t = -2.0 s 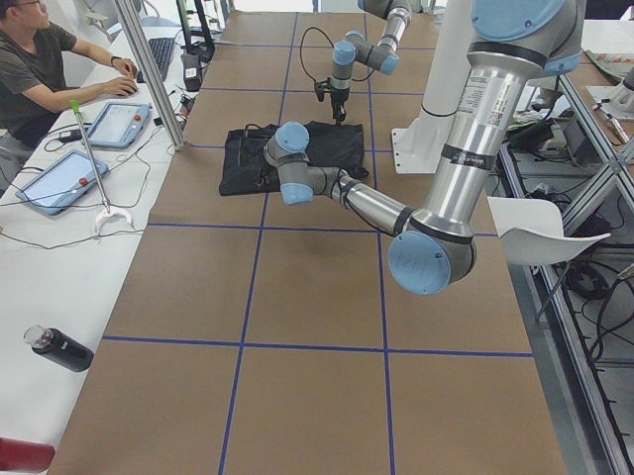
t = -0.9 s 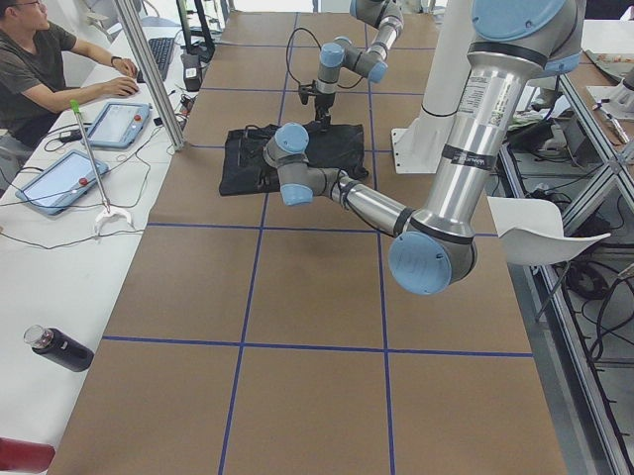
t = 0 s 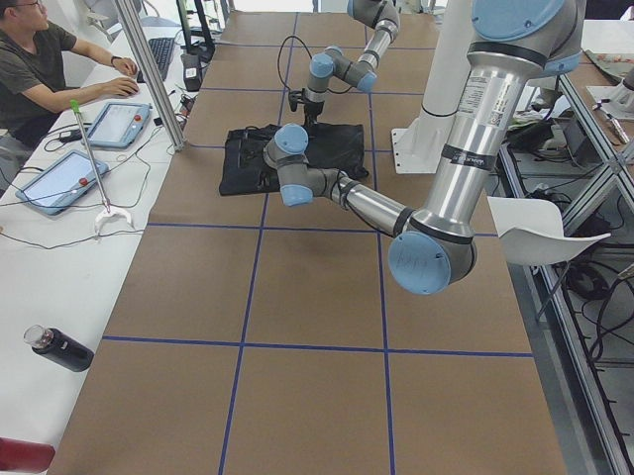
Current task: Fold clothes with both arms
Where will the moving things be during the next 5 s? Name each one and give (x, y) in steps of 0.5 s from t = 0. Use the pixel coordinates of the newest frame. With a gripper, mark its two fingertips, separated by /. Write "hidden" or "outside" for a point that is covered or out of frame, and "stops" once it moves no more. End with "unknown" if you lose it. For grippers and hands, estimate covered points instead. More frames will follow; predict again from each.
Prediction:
robot's right gripper: (312, 139)/(308, 125) (307, 135)/(304, 121) (301, 130)/(299, 116) (294, 120)/(292, 107) (286, 115)/(284, 102) (272, 125)/(270, 112) (266, 132)/(264, 119) (263, 133)/(261, 120) (261, 135)/(259, 121) (260, 132)/(258, 119) (257, 127)/(256, 114)

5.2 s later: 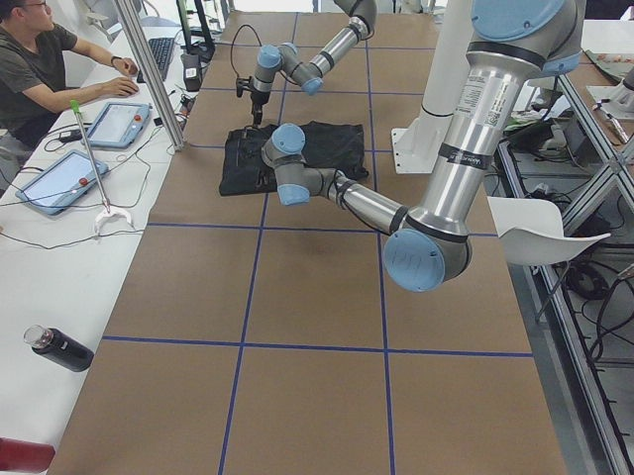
robot's left gripper: (259, 183)/(261, 158) (263, 176)/(264, 151) (288, 160)/(285, 134) (312, 165)/(306, 140) (338, 171)/(330, 147) (355, 176)/(346, 154) (352, 179)/(345, 160) (353, 179)/(346, 161) (359, 178)/(352, 160) (359, 175)/(354, 163) (357, 171)/(357, 170)
robot's right gripper: (256, 126)/(255, 113) (255, 117)/(254, 105) (270, 102)/(270, 92) (294, 92)/(296, 86) (316, 89)/(320, 84) (325, 94)/(329, 89) stops

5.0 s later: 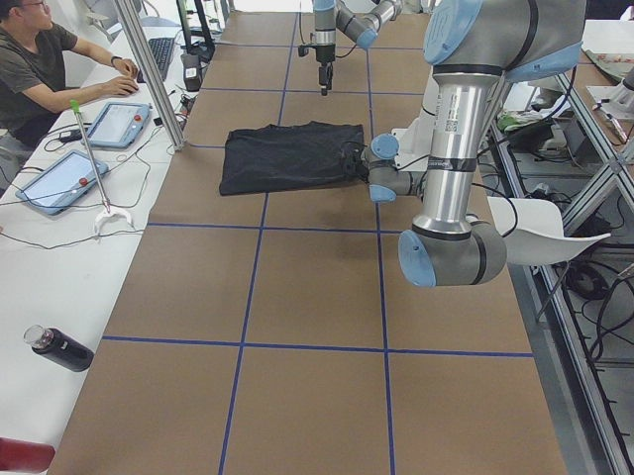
robot's right gripper: (326, 94)/(331, 89) (342, 110)/(348, 104) (354, 125)/(360, 115) (352, 129)/(357, 119) (350, 133)/(355, 122) (351, 133)/(357, 122) (354, 134)/(359, 123) (355, 134)/(360, 123) (356, 134)/(359, 127) stops

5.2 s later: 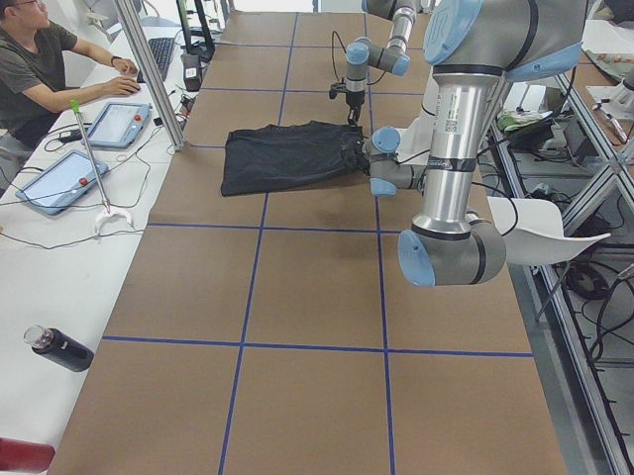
robot's right gripper: (356, 129)/(356, 129) (357, 128)/(358, 128) (369, 125)/(369, 124) (370, 125)/(370, 125) (362, 127)/(363, 126) (358, 130)/(364, 121) (361, 133)/(367, 123) (363, 134)/(368, 125) (364, 135)/(369, 125) (364, 134)/(368, 127) (364, 131)/(364, 131)

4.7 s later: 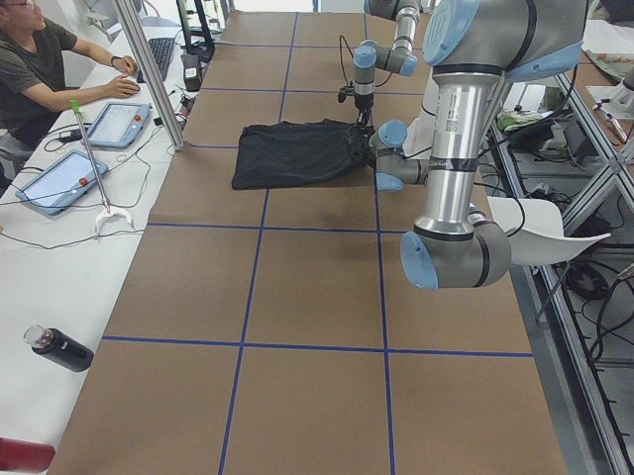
black garment: (302, 153) (302, 153) (304, 153) (308, 152) (310, 151) (309, 151) (308, 150) (303, 150) (294, 150) (285, 150) (280, 151)
robot's left gripper: (366, 156)/(365, 155) (366, 156)/(365, 155) (366, 155)/(365, 154) (366, 155)/(366, 153) (375, 155)/(375, 153) (383, 150)/(382, 149) (378, 142)/(377, 141) (336, 135)/(336, 133) (284, 148)/(283, 146) (263, 160)/(263, 158) (260, 161)/(258, 154)
robot's right gripper: (366, 132)/(366, 131) (364, 129)/(364, 129) (365, 124)/(366, 124) (368, 124)/(368, 124) (379, 125)/(379, 125) (385, 121)/(386, 121) (369, 116)/(370, 116) (335, 104)/(335, 104) (300, 106)/(301, 106) (277, 117)/(277, 117) (271, 116)/(272, 116)

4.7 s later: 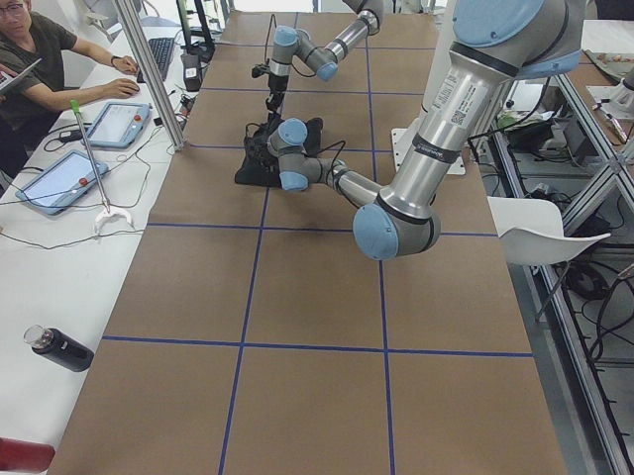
robot's left gripper: (261, 161)/(261, 159) (257, 162)/(254, 148) (252, 166)/(246, 142) (243, 179)/(241, 153) (201, 210)/(212, 186) (186, 242)/(203, 220) (194, 274)/(210, 250) (197, 314)/(218, 288) (225, 342)/(243, 311) (244, 343)/(257, 310) (257, 350)/(270, 317)
robot's right gripper: (273, 117)/(274, 117) (267, 116)/(272, 113) (262, 112)/(271, 106) (257, 92)/(263, 83) (260, 66)/(261, 53) (269, 49)/(269, 37) (278, 37)/(278, 26) (295, 22)/(296, 13) (312, 12)/(314, 5) (319, 7)/(321, 1) (326, 8)/(327, 1)

